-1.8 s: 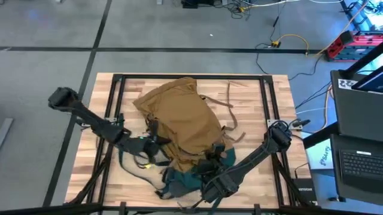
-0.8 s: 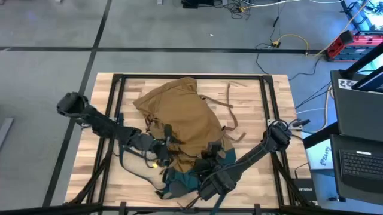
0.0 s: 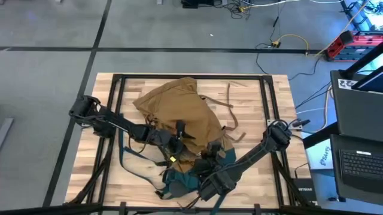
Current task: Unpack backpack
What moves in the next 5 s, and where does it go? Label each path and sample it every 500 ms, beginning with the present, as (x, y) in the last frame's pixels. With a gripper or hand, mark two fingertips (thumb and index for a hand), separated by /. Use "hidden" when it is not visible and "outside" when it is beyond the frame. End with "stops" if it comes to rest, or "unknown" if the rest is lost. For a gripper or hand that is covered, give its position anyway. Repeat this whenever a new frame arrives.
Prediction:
brown and teal backpack: (184, 134) (183, 134) (172, 137) (158, 140) (154, 141) (152, 141) (151, 142) (151, 142) (154, 140) stops
clear pouch with pink zipper: hidden hidden (170, 148) (156, 143) (152, 142) (151, 143) (151, 144) (151, 144) (153, 142) stops
left gripper: (195, 138)/(189, 151) (187, 148)/(185, 154) (168, 146)/(167, 148) (151, 127)/(149, 129) (155, 125)/(154, 127) (164, 128)/(163, 130) (168, 130)/(166, 131) (169, 129)/(166, 133) (169, 135)/(166, 138) (156, 151)/(153, 158) (166, 153)/(165, 160)
right gripper: (198, 156)/(200, 154) (197, 155)/(198, 153) (195, 152)/(201, 148) (197, 155)/(206, 148) (188, 155)/(196, 147) (176, 154)/(182, 144) (168, 158)/(173, 146) (166, 152)/(169, 144) (165, 143)/(167, 140) (163, 142)/(164, 140) (162, 143)/(163, 142)

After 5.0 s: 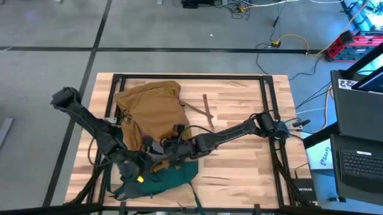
brown and teal backpack: (154, 139) (154, 139) (155, 142) (156, 145) (162, 147) (169, 145) (173, 142) (174, 138) (175, 133) stops
clear pouch with pink zipper: (153, 140) (153, 140) (155, 142) (159, 143) (165, 143) (174, 139) (178, 137) (178, 133) (177, 129) stops
left gripper: (166, 153)/(165, 160) (167, 160)/(165, 166) (166, 169)/(165, 172) (164, 173)/(163, 175) (163, 174)/(162, 176) (165, 170)/(164, 172) (162, 162)/(161, 164) (157, 154)/(156, 156) (153, 145)/(151, 149) (152, 134)/(150, 144) (156, 130)/(154, 141)
right gripper: (162, 143)/(163, 142) (162, 143)/(163, 142) (163, 142)/(164, 140) (169, 128)/(170, 126) (181, 112)/(182, 111) (192, 103)/(194, 101) (202, 100)/(203, 98) (210, 98)/(211, 96) (219, 94)/(219, 91) (215, 97)/(217, 91) (210, 102)/(210, 93)
human hand: outside outside outside outside outside (14, 99)/(20, 97) (42, 81)/(46, 83) (71, 48)/(73, 53) (87, 12)/(88, 17) outside outside

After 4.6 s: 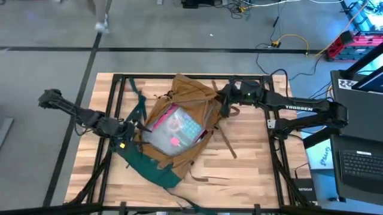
left gripper: (152, 132)/(150, 143) (157, 130)/(156, 141) (161, 125)/(160, 135) (163, 122)/(163, 132) (165, 122)/(165, 129) (168, 121)/(168, 125) (167, 128)/(166, 131) (165, 138)/(162, 144) (164, 141)/(162, 145) (164, 139)/(163, 142) (165, 136)/(163, 138)
right gripper: (214, 98)/(216, 91) (209, 103)/(208, 93) (208, 106)/(209, 93) (203, 113)/(203, 98) (199, 118)/(197, 103) (198, 118)/(196, 105) (198, 119)/(196, 106) (196, 119)/(195, 107) stops

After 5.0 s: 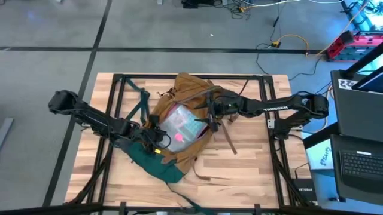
brown and teal backpack: (178, 127) (181, 123) (182, 123) (183, 123) (183, 124) (183, 123) (183, 122) (184, 120) (184, 117) stops
clear pouch with pink zipper: (181, 125) (183, 122) (183, 122) (183, 122) (183, 123) (182, 122) (182, 121) (181, 120) stops
left gripper: (165, 136)/(163, 138) (168, 124)/(167, 128) (169, 122)/(168, 133) (169, 133)/(165, 145) (166, 139)/(163, 150) (165, 139)/(161, 150) (164, 135)/(160, 147) (163, 131)/(159, 143) (164, 124)/(163, 135) (169, 121)/(166, 131) (168, 119)/(167, 129)
right gripper: (194, 119)/(194, 108) (194, 121)/(193, 109) (191, 128)/(191, 116) (187, 136)/(187, 124) (187, 141)/(187, 130) (189, 142)/(188, 132) (191, 139)/(191, 132) (194, 136)/(194, 131) stops

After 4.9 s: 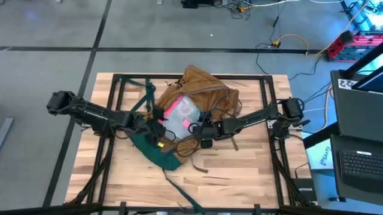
clear pouch with pink zipper: (182, 118) (184, 117) (185, 116) (187, 115) (187, 114) (186, 111) (183, 111) (182, 111) (184, 112) (187, 113) (189, 113)
left gripper: (168, 119)/(166, 129) (169, 119)/(168, 129) (171, 119)/(169, 129) (171, 117)/(170, 124) (170, 116)/(169, 118) (168, 107)/(167, 109) (164, 102)/(163, 104) (162, 104)/(161, 106) (159, 105)/(159, 107) (157, 106)/(156, 109) (154, 107)/(154, 110)
right gripper: (194, 134)/(194, 131) (194, 134)/(194, 131) (193, 134)/(193, 131) (193, 134)/(193, 131) (192, 134)/(192, 130) (191, 134)/(191, 127) (189, 132)/(193, 118) (187, 128)/(190, 116) (187, 123)/(190, 113) (188, 117)/(191, 109) (189, 111)/(192, 105)

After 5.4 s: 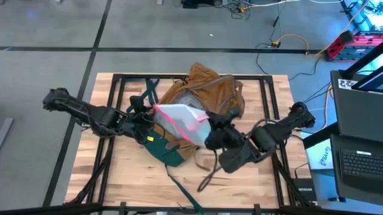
clear pouch with pink zipper: (186, 124) (211, 127) (221, 139) (226, 142) (230, 146) (234, 149) stops
left gripper: (154, 107)/(154, 111) (154, 109)/(155, 122) (159, 121)/(157, 130) (159, 122)/(158, 130) (160, 123)/(158, 131) stops
right gripper: (205, 115)/(206, 112) (220, 140)/(221, 138) (218, 158)/(227, 145) (222, 159)/(230, 145) (226, 159)/(233, 145) (226, 158)/(232, 143) (211, 146)/(215, 133) (197, 135)/(199, 124) (184, 125)/(185, 115) (183, 122)/(183, 113) (183, 120)/(183, 113)

